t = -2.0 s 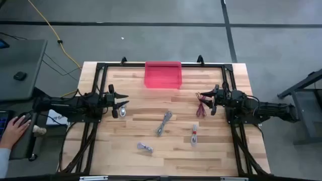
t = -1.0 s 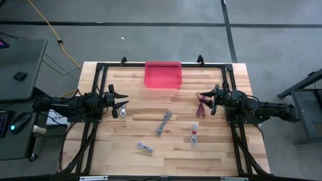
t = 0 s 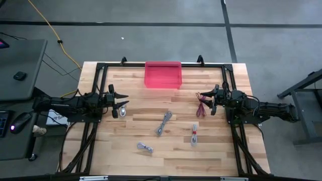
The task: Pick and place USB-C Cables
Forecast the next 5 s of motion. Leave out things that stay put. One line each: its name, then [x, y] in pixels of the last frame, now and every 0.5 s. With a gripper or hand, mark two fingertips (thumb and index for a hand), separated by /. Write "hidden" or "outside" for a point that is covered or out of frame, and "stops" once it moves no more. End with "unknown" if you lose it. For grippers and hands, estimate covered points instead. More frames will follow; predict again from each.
robot's right gripper: [199, 99]/[200, 94] [199, 99]/[200, 94] [199, 99]/[200, 94] [199, 99]/[200, 94] [199, 99]/[200, 94] [199, 99]/[200, 94] [199, 98]/[200, 94] [202, 92]/[203, 87] [208, 77]/[212, 73] [211, 78]/[215, 76] [207, 89]/[212, 88]

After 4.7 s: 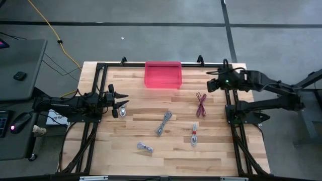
maroon bundled cable: [201, 105] [201, 105] [201, 105] [201, 105] [201, 105] [198, 100] [192, 91] [186, 83] [178, 76] [170, 70] [167, 69]
robot's right gripper: [207, 83]/[212, 82] [206, 91]/[212, 91] [200, 102]/[205, 101] [201, 103]/[206, 102] [199, 104]/[204, 103] [201, 103]/[202, 103] [193, 95]/[194, 95] [182, 72]/[182, 72] [173, 51]/[173, 51] [167, 62]/[167, 61] [166, 71]/[166, 71]

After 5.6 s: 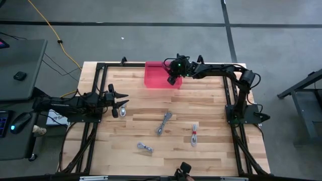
hand on the right: [184, 180]/[187, 175] [184, 179]/[187, 174] [183, 179]/[186, 174] [185, 179]/[188, 173] [187, 179]/[191, 173] [189, 179]/[193, 172] [189, 179]/[193, 172] [189, 179]/[193, 172] [189, 179]/[193, 173] [189, 179]/[193, 173] outside
robot's left gripper: [128, 96]/[129, 100] [128, 95]/[129, 99] [125, 88]/[127, 93] [122, 82]/[125, 87] [121, 92]/[125, 95] [120, 101]/[124, 103] [118, 103]/[123, 105] [120, 104]/[125, 107] [120, 105]/[124, 107] [122, 106]/[123, 107] [125, 105]/[125, 105]
robot's right gripper: [167, 73]/[168, 71] [166, 71]/[168, 67] [163, 63]/[166, 59] [165, 57]/[168, 53] [167, 57]/[170, 52] stops

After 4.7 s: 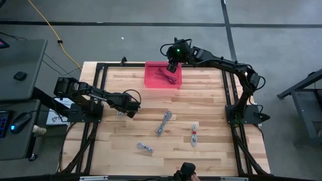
small white bundled cable: [122, 111] [125, 107] [141, 92] [149, 73] [155, 69] [160, 76] [166, 75] stops
robot's left gripper: [123, 106]/[124, 106] [128, 102]/[128, 102] [145, 91]/[145, 91] [151, 70]/[151, 70] [157, 69]/[157, 69] [160, 70]/[161, 72] [160, 70]/[161, 73] [161, 71]/[162, 75] [160, 70]/[161, 74] [160, 73]/[161, 76] [157, 73]/[158, 77]
robot's right gripper: [168, 58]/[170, 54] [170, 57]/[173, 52] [178, 62]/[181, 58] [180, 79]/[183, 75] [184, 93]/[187, 89] [187, 104]/[191, 101] [192, 115]/[195, 111] [192, 126]/[196, 124] [190, 129]/[196, 127] [192, 134]/[197, 132] [192, 129]/[193, 129]

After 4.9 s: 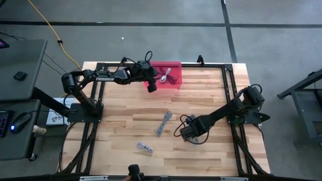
white cable with red strap: [194, 135] [190, 117] [179, 80] [178, 76] [177, 73] [176, 75] [174, 76] stops
white cable with black tie: [145, 147] [145, 147] [145, 147] [145, 147] [145, 147] [145, 147] [145, 147] [145, 147] [145, 147] [146, 145] [150, 123]
robot's left gripper: [159, 74]/[160, 78] [150, 72]/[151, 76] [145, 81]/[146, 85] [147, 91]/[147, 95] [148, 103]/[148, 108] [148, 111]/[147, 116] [145, 123]/[144, 129] [147, 137]/[145, 143] [146, 144]/[143, 150] [147, 143]/[146, 145] [150, 132]/[150, 132]
robot's right gripper: [193, 132]/[194, 132] [188, 113]/[189, 113] [173, 81]/[174, 81] [173, 65]/[173, 65] [171, 71]/[172, 70] [170, 72]/[173, 69] [170, 68]/[173, 62] [174, 61]/[178, 56] [174, 63]/[178, 57] [174, 63]/[178, 57] [172, 67]/[175, 61]

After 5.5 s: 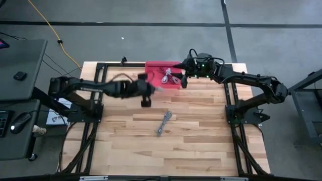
white cable with black tie: [155, 89] [157, 76] [158, 71] [158, 76] stops
long grey bundled cable: [164, 123] [164, 123] [164, 123] [164, 123] [164, 123] [164, 123] [164, 123] [164, 123] [160, 112] [156, 97] [151, 82]
robot's left gripper: [155, 88]/[155, 89] [156, 69]/[156, 69] [157, 71]/[157, 72] [157, 71]/[158, 74] [152, 71]/[153, 75] [146, 81]/[147, 85] [143, 95]/[143, 100] [140, 104]/[140, 109] [135, 110]/[135, 115] [133, 111]/[133, 116] [134, 107]/[134, 112]
robot's right gripper: [171, 73]/[172, 67] [169, 84]/[170, 77] [170, 93]/[170, 86] [170, 102]/[169, 95] [168, 113]/[165, 107] [165, 122]/[161, 116] [164, 126]/[161, 120] [164, 126]/[161, 120] [163, 125]/[161, 121] [158, 119]/[158, 119] [151, 85]/[151, 85]

